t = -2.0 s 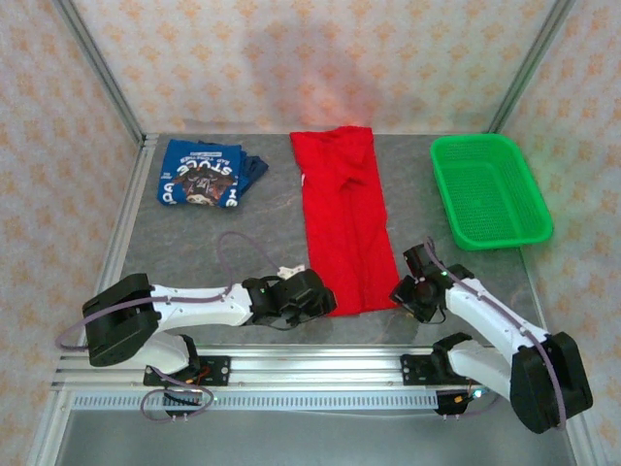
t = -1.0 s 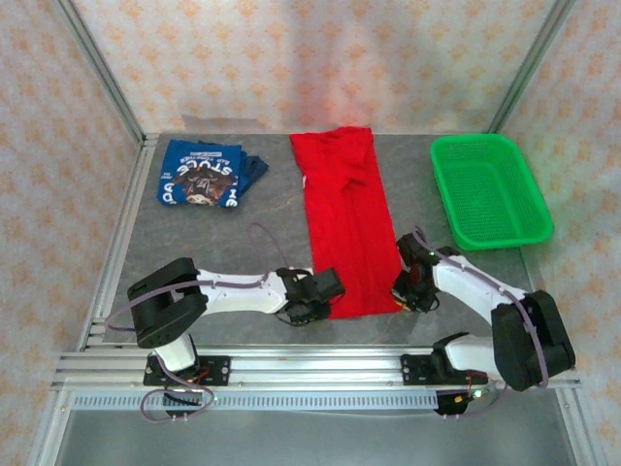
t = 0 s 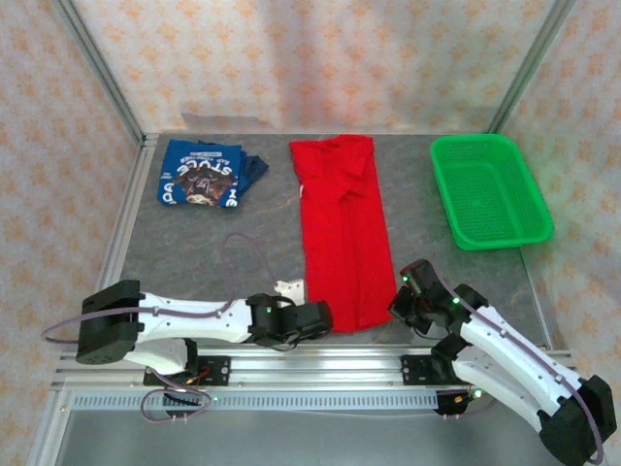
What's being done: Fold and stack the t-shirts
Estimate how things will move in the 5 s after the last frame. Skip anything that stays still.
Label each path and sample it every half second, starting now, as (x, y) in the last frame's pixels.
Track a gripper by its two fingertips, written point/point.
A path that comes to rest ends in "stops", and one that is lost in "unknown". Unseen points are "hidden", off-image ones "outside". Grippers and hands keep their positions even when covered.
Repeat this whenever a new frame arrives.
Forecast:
red t-shirt with teddy bear print: (343, 233) (340, 242) (336, 223) (334, 208) (334, 208) (334, 208) (334, 205) (336, 200) stops
robot's left gripper: (312, 321)/(312, 321) (305, 331)/(305, 331) (294, 264)/(294, 264) (282, 227)/(282, 227) (294, 217)/(299, 215) (275, 180)/(298, 168) (296, 257)/(306, 254) (330, 220)/(336, 218) (306, 176)/(326, 169) (284, 248)/(304, 237) (293, 257)/(309, 246)
robot's right gripper: (394, 312)/(394, 312) (395, 316)/(395, 316) (387, 252)/(387, 252) (379, 214)/(379, 214) (369, 205)/(376, 208) (380, 187)/(400, 198) (383, 261)/(392, 268) (383, 250)/(389, 256) (386, 266)/(394, 275) (374, 254)/(386, 266) (368, 241)/(379, 253)

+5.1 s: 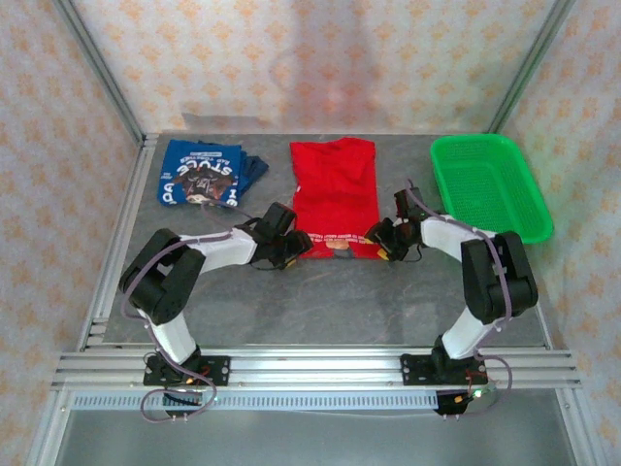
red t-shirt with teddy bear print: (336, 199) (339, 195) (336, 202) (332, 209) (333, 232) stops
robot's left gripper: (295, 257)/(309, 247) (306, 250)/(307, 249) (310, 248)/(310, 248) (314, 263)/(314, 263) (297, 299)/(297, 299) (282, 258)/(282, 258) (284, 226)/(284, 226) (278, 207)/(289, 201) (238, 190)/(265, 171) (260, 254)/(283, 237) (284, 232)/(307, 218)
robot's right gripper: (368, 241)/(378, 251) (371, 237)/(382, 248) (375, 242)/(387, 253) (387, 246)/(388, 246) (385, 293)/(385, 293) (381, 246)/(381, 246) (376, 216)/(376, 216) (362, 182)/(374, 191) (386, 174)/(414, 191) (385, 257)/(409, 275) (385, 255)/(409, 273)

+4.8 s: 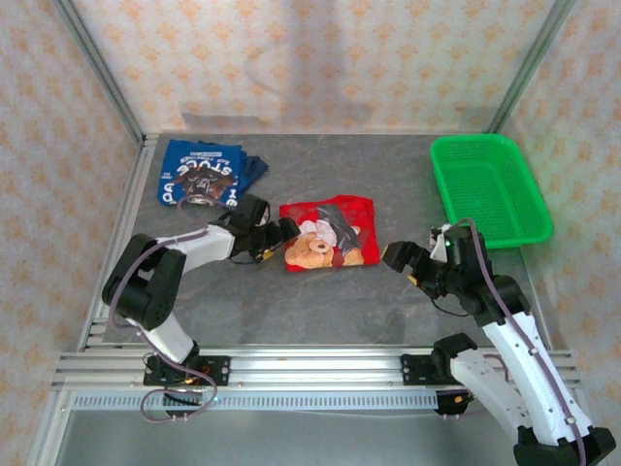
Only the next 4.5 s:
red t-shirt with teddy bear print: (329, 233) (333, 233) (324, 230) (281, 205) (253, 175) (224, 167) (198, 174) (190, 175) stops
robot's left gripper: (273, 250)/(296, 234) (296, 224)/(316, 216) (293, 222)/(294, 222) (272, 173)/(273, 173) (246, 136)/(247, 136) (211, 125)/(212, 126) (171, 138)/(188, 137) (100, 140)/(128, 117) (139, 189)/(173, 170) (161, 256)/(194, 241)
robot's right gripper: (385, 255)/(408, 273) (386, 251)/(410, 269) (389, 248)/(413, 266) (387, 236)/(410, 256) (383, 231)/(405, 251) (380, 231)/(402, 252) (377, 231)/(399, 253) (368, 218)/(391, 240) (406, 225)/(435, 243) (434, 235)/(466, 251)

